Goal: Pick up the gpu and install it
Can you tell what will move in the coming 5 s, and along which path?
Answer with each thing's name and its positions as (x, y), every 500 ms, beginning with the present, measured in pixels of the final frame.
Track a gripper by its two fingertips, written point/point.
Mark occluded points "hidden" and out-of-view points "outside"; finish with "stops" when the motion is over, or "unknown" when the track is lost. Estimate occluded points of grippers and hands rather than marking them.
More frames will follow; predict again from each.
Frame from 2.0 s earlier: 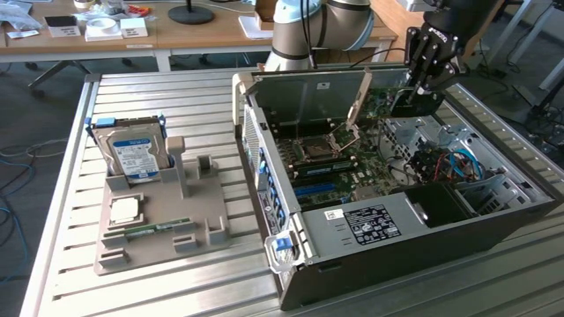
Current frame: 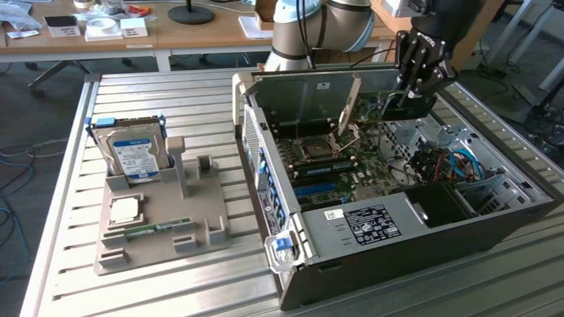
gripper: (400, 98)/(404, 105) (399, 98)/(404, 105) (393, 97)/(397, 103) (392, 96)/(397, 103) (392, 97)/(396, 103) (392, 97)/(396, 103) (392, 98)/(396, 104) (391, 98)/(396, 105) stops

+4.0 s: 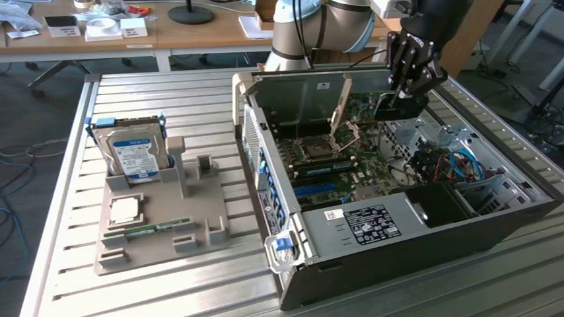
green graphics card with black heatsink: (381, 105) (380, 107) (378, 109) (377, 110) (375, 111) (374, 112) (373, 113) (371, 115) stops
gripper: (391, 99)/(396, 105) (391, 100)/(395, 106) (389, 102)/(394, 108) (387, 103)/(392, 109) (386, 103)/(390, 110) (384, 105)/(389, 111) (384, 105)/(388, 112) (383, 108)/(387, 115) stops

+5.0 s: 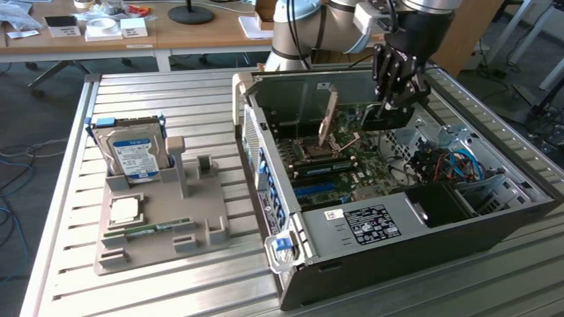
green graphics card with black heatsink: (368, 116) (366, 118) (366, 119) (366, 120) (364, 122) (362, 125) (358, 128) (356, 129) stops
gripper: (379, 109)/(383, 116) (377, 111)/(381, 117) (377, 112)/(381, 119) (377, 112)/(381, 119) (375, 115)/(380, 121) (374, 117)/(378, 124) (369, 120)/(373, 126) (367, 123)/(370, 129) stops

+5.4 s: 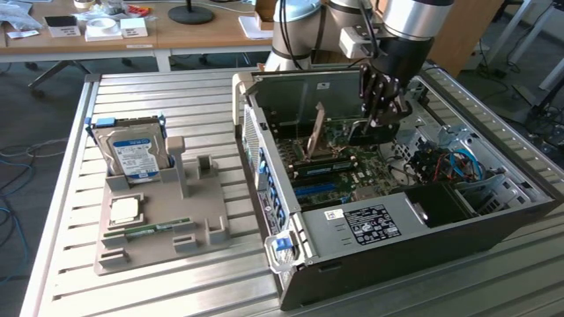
green graphics card with black heatsink: (354, 132) (353, 133) (353, 134) (352, 137) (351, 140) (350, 143) (350, 144) (349, 145) (346, 147) (344, 150) (343, 151)
gripper: (365, 125)/(369, 132) (365, 127)/(368, 133) (364, 127)/(368, 134) (363, 130)/(367, 136) (361, 133)/(366, 139) (360, 135)/(364, 142) (360, 136)/(364, 143) (359, 137)/(363, 143) (357, 138)/(360, 145) (354, 142)/(358, 148) (354, 143)/(358, 150)

